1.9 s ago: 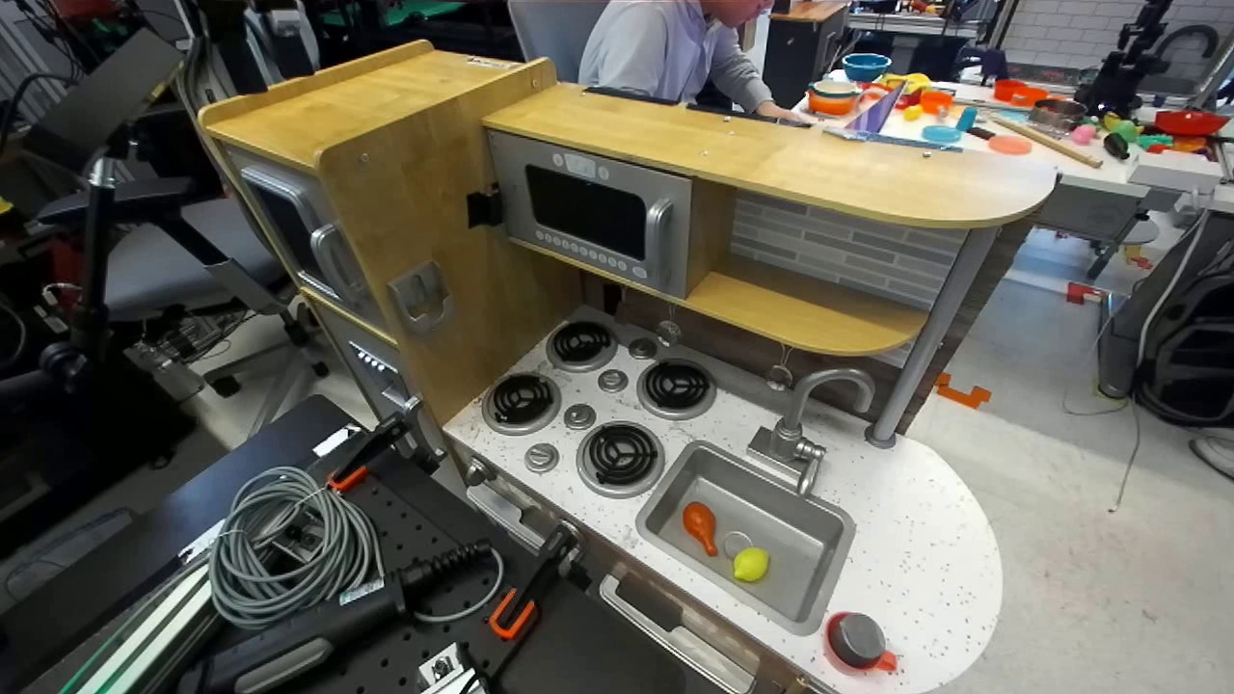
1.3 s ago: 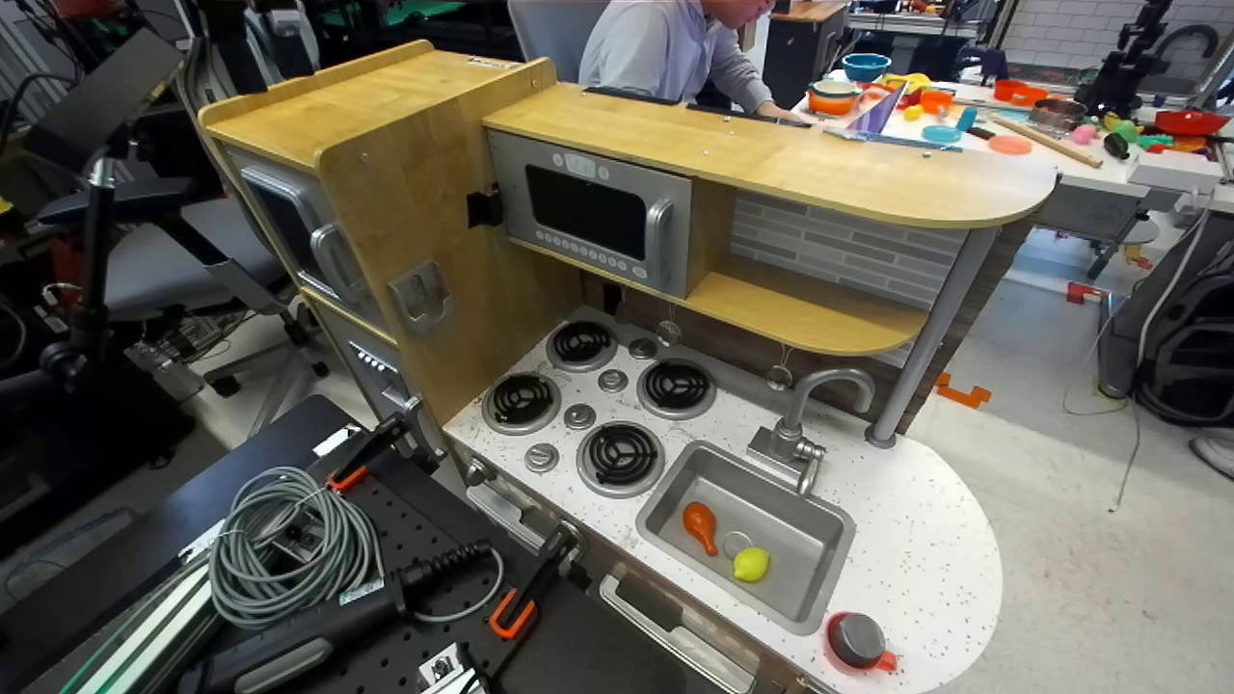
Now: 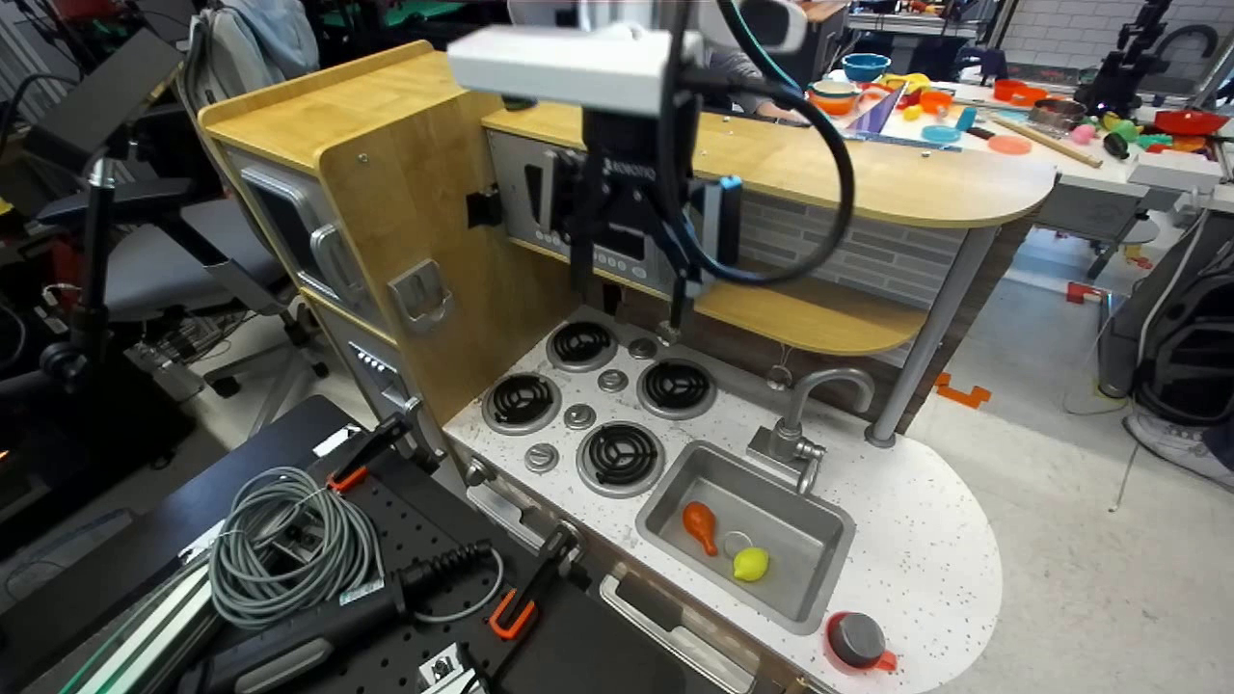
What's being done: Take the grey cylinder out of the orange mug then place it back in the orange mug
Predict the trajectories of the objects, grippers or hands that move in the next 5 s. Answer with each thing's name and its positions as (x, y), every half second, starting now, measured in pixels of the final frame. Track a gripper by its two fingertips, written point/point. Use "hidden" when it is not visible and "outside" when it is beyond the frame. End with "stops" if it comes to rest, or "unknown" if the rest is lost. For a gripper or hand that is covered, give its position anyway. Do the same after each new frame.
grey cylinder: (856, 640) (856, 640) (856, 640) (856, 640) (856, 640) (856, 640) (856, 640) (856, 638) (857, 628) (859, 603) (862, 579)
orange mug: (856, 646) (856, 646) (856, 646) (856, 646) (856, 646) (856, 646) (856, 646) (856, 645) (856, 639) (857, 622) (858, 607)
gripper: (677, 319)/(585, 289) (741, 499)/(655, 444) (764, 602)/(684, 541) (858, 675)/(761, 608) (882, 669)/(796, 594) (892, 653)/(819, 580) (895, 657)/(828, 584) (896, 663)/(832, 591) (885, 648)/(854, 612) (900, 646)/(873, 616) (887, 578)/(863, 551)

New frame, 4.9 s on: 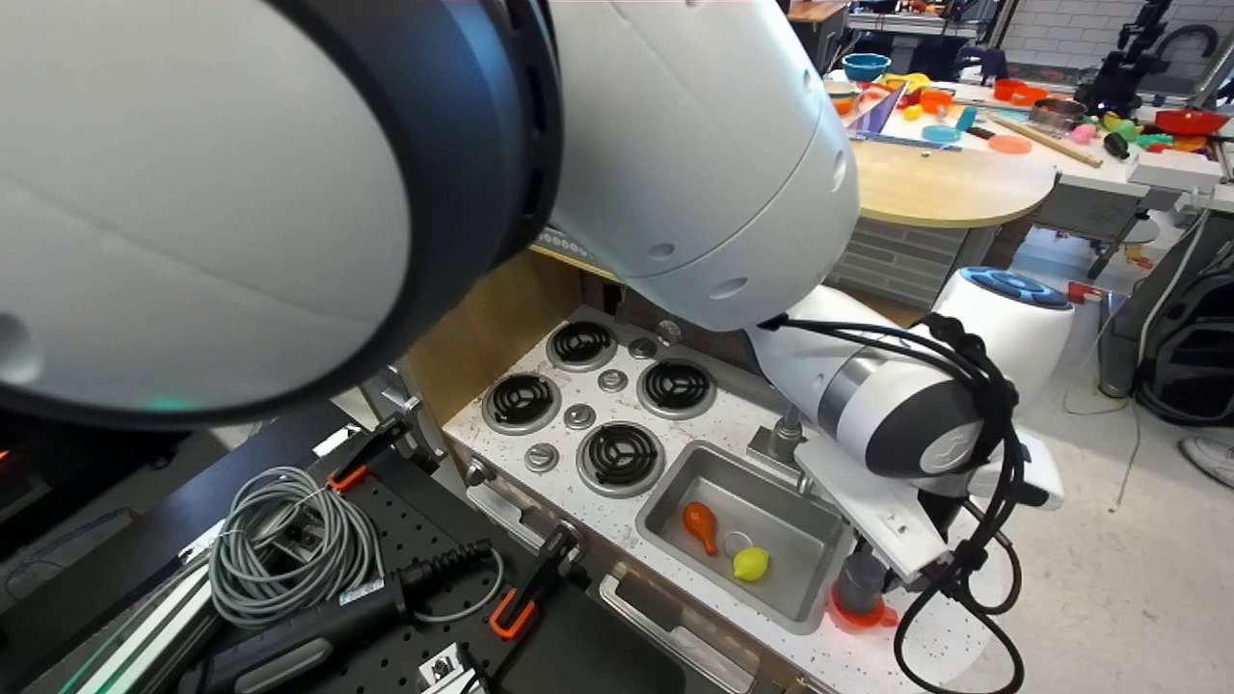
grey cylinder: (862, 582) (863, 558) (863, 537) (857, 531) (854, 555) (857, 570) (866, 587) (875, 604) (870, 607) stops
orange mug: (858, 607) (858, 605) (858, 603) (858, 603) (860, 611) (863, 624) (869, 643) (875, 663) stops
gripper: (889, 587)/(864, 560) (896, 549)/(872, 523) (887, 544)/(863, 519) (880, 532)/(855, 510) (875, 564)/(851, 540) (881, 579)/(857, 554) (879, 593)/(854, 566) (902, 618)/(876, 586) (906, 618)/(856, 549) (882, 591)/(829, 520) (882, 597)/(823, 518)

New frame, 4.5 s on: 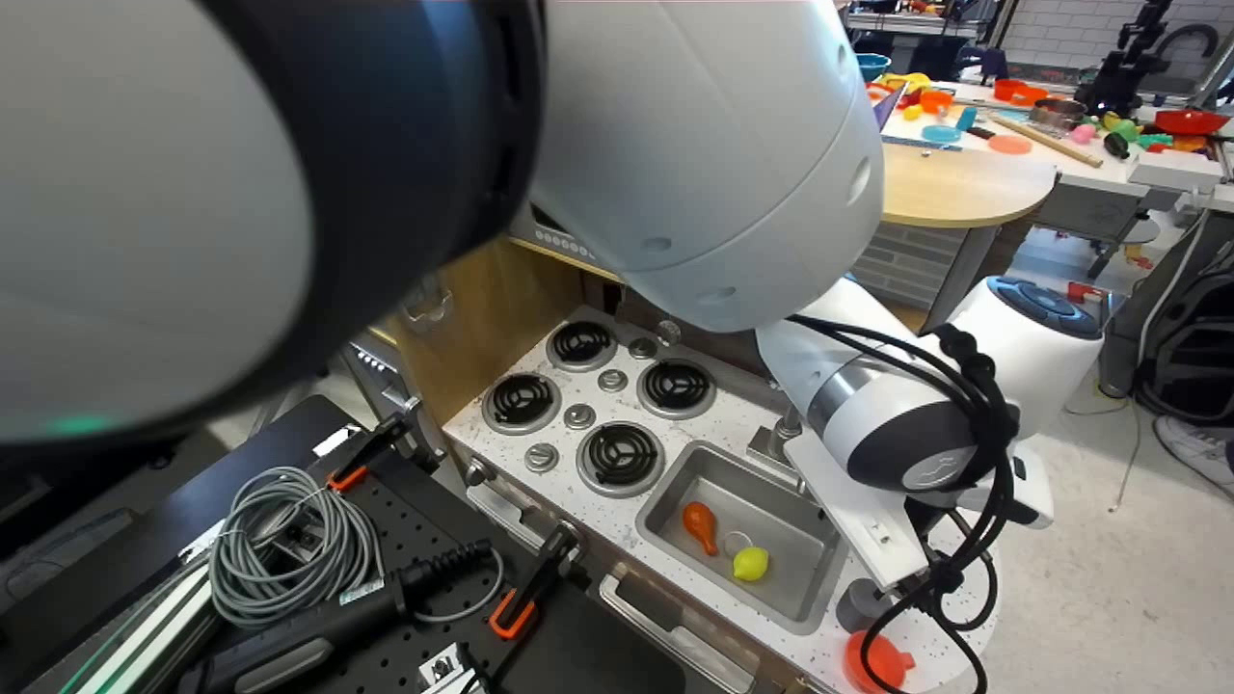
grey cylinder: (864, 605) (864, 605) (864, 605) (864, 605) (874, 590) (875, 588) (873, 585) (885, 566) (876, 532) (881, 563) (887, 612)
gripper: (882, 592)/(829, 520) (882, 596)/(822, 518) (881, 617)/(824, 539) (904, 678)/(853, 595) (919, 647)/(868, 571) (913, 615)/(862, 545) (892, 613)/(853, 560) (890, 587)/(866, 559) (888, 544)/(863, 516) (883, 582)/(858, 549) (895, 655)/(871, 615)

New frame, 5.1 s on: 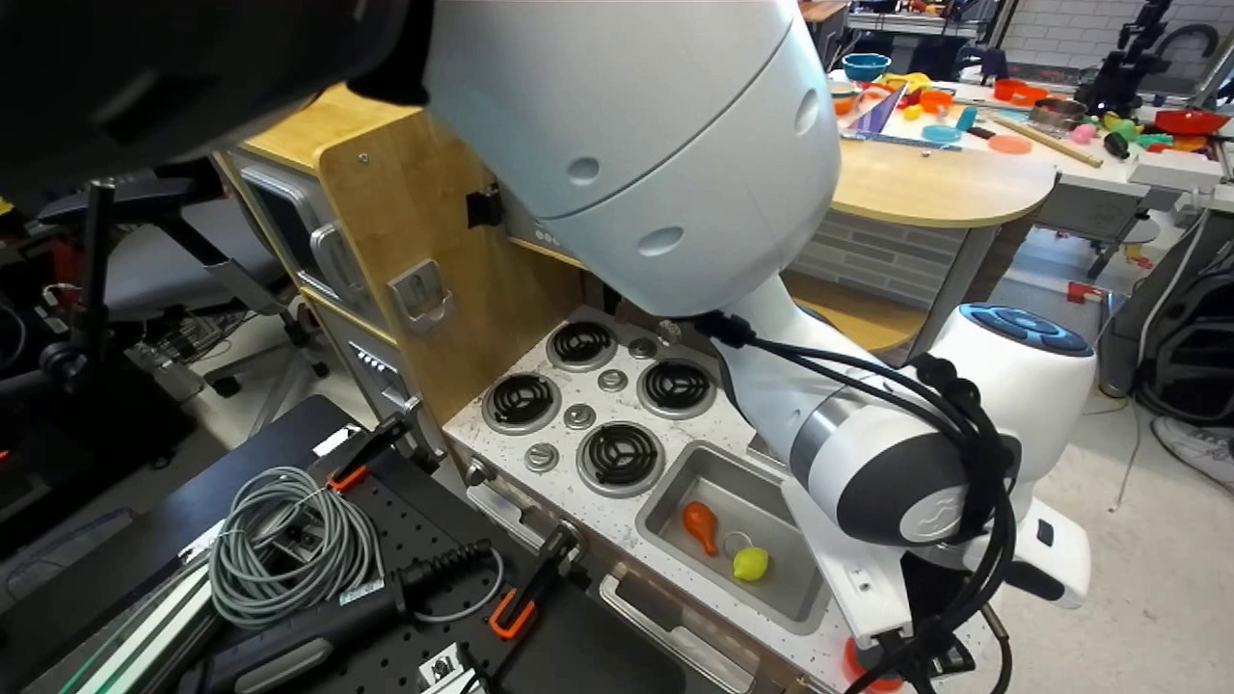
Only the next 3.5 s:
grey cylinder: (889, 625) (886, 645) (879, 651) (879, 644) (877, 646) (874, 643) stops
gripper: (892, 668)/(869, 627) (888, 684)/(866, 641) (879, 679)/(861, 638) (884, 667)/(867, 628) (888, 684)/(859, 615) (864, 664)/(832, 586) (841, 611)/(808, 540) (800, 561)/(763, 495)

